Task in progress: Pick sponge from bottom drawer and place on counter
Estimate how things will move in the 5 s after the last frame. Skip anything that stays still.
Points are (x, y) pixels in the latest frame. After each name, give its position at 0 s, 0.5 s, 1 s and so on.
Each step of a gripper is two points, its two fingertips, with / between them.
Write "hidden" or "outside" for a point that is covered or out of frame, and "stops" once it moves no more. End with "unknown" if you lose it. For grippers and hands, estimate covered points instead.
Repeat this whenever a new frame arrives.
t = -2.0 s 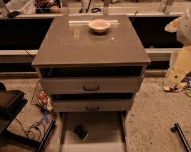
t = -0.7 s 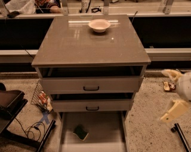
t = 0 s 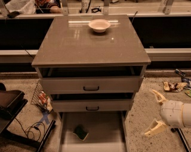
robot gripper: (152, 90)/(144, 134) (149, 95)/(140, 137) (138, 107)/(130, 146) (130, 114)/(121, 150) (124, 118)/(115, 151) (115, 117)/(106, 150) (102, 116)/(92, 145) (96, 118)/(86, 147) (94, 119)/(85, 147) (90, 123)/(81, 149) (85, 127)/(77, 151)

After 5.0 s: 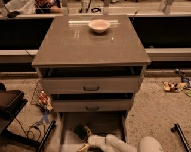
green and yellow sponge: (81, 132) (81, 132) (80, 132) (80, 133) (79, 133) (82, 132) (84, 132) (93, 129) (98, 124) (102, 118) (104, 116)
robot gripper: (85, 127)/(77, 151) (87, 125)/(79, 149) (86, 126)/(79, 146) (84, 128)/(79, 143) (82, 130)/(79, 140) (84, 129)/(81, 139) (87, 128)/(83, 138) (96, 125)/(92, 135) (102, 119)/(98, 130) (106, 114)/(102, 126) (108, 112)/(104, 123)

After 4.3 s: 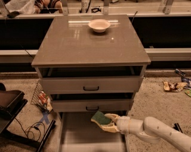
green and yellow sponge: (101, 119) (103, 116) (105, 114) (109, 107) (116, 92) (124, 78) (129, 62) (133, 46) (134, 41) (130, 39) (125, 38)
robot gripper: (105, 115)/(101, 127) (107, 113)/(103, 124) (109, 110)/(105, 122) (113, 104)/(108, 115) (121, 88)/(115, 100) (129, 73)/(122, 86) (135, 57)/(127, 70) (139, 42)/(132, 54) (140, 36)/(133, 48) (135, 35)/(128, 46) (131, 34)/(124, 43)

